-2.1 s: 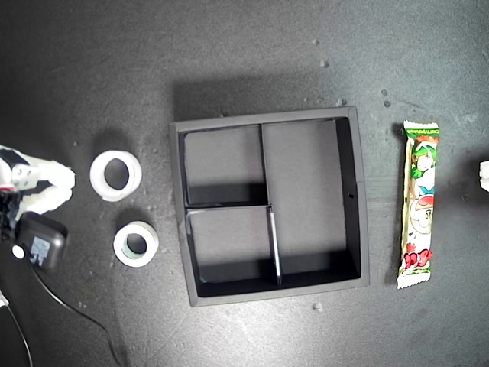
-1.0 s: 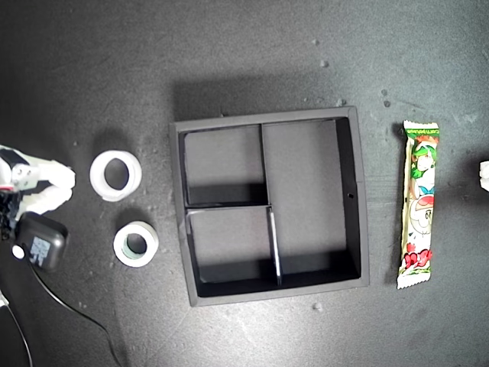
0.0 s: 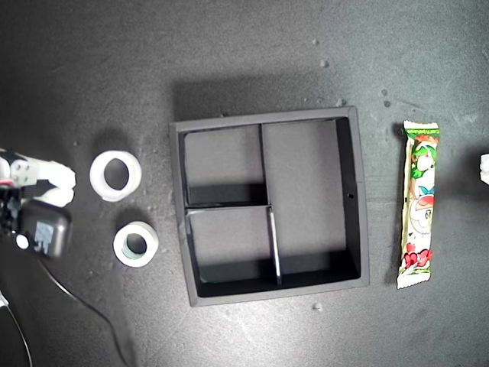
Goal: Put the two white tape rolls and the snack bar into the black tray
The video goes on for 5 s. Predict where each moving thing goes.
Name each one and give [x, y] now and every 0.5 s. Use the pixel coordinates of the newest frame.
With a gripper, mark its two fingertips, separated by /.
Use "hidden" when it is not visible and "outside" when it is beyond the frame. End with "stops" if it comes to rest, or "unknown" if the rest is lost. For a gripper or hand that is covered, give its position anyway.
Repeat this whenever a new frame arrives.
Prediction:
larger white tape roll: [115, 176] [115, 176] [115, 176] [115, 176] [115, 176] [115, 176] [121, 166] [127, 153] [171, 157] [213, 163] [222, 163]
colourful wrapped snack bar: [418, 205] [418, 205] [418, 205] [418, 205] [418, 205] [418, 205] [419, 205] [419, 204] [425, 222] [388, 252] [335, 248]
robot's left gripper: [68, 190]/[68, 190] [81, 200]/[81, 200] [66, 197]/[66, 197] [80, 200]/[84, 190] [94, 210]/[106, 194] [96, 198]/[108, 181] [103, 180]/[105, 176] [111, 167]/[113, 165] [165, 179]/[167, 177] [195, 188]/[196, 187] [202, 178]/[204, 177]
robot's right gripper: [483, 175]/[483, 175] [467, 170]/[467, 170] [462, 143]/[462, 143] [475, 159]/[474, 151] [460, 206]/[448, 190] [457, 222]/[445, 207] [451, 224]/[435, 212] [430, 217]/[411, 208] [419, 228]/[413, 225] [404, 279]/[397, 279] [313, 247]/[306, 247]

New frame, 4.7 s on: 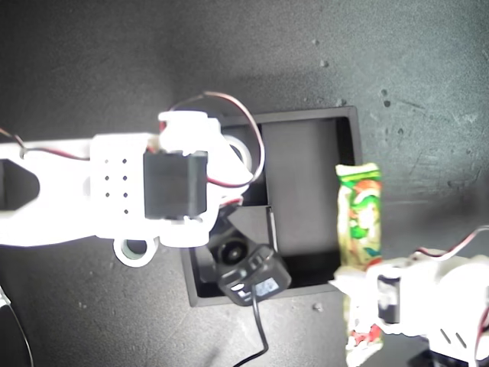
smaller white tape roll: [136, 244] [136, 244] [136, 244] [136, 244] [136, 244] [136, 244] [136, 244] [133, 244] [133, 246] [144, 246] [172, 249]
colourful wrapped snack bar: [361, 265] [318, 238] [310, 228] [302, 217] [299, 213] stops
robot's left gripper: [203, 180]/[204, 179] [202, 179]/[205, 177] [186, 195]/[210, 176] [83, 310]/[98, 296] [109, 285]/[119, 273] [120, 267]/[130, 254] [122, 265]/[132, 252] [121, 268]/[131, 256] [131, 256]/[137, 247] [126, 253]/[127, 251] [171, 269]/[173, 267]
robot's right gripper: [355, 274]/[348, 275] [311, 246]/[300, 246] [346, 247]/[307, 248] [446, 266]/[445, 266] [480, 233]/[480, 233] [470, 231]/[469, 231] [468, 230]/[468, 229] [467, 228]/[467, 228] [464, 230]/[463, 229] [457, 202]/[457, 202] [481, 176]/[482, 174]

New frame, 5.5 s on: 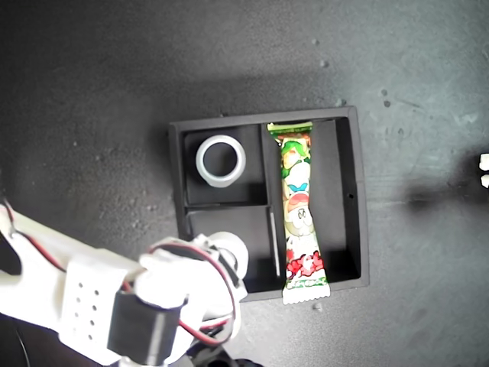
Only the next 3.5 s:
robot's left gripper: [205, 272]/[207, 270] [213, 278]/[227, 267] [160, 263]/[169, 255] [58, 183]/[58, 183] [74, 167]/[74, 166] [75, 167]/[75, 167] [63, 177]/[63, 176] [63, 177]/[63, 176]
robot's right gripper: [486, 180]/[487, 175] [486, 180]/[487, 175] [484, 176]/[484, 171] [484, 171]/[484, 165] stops

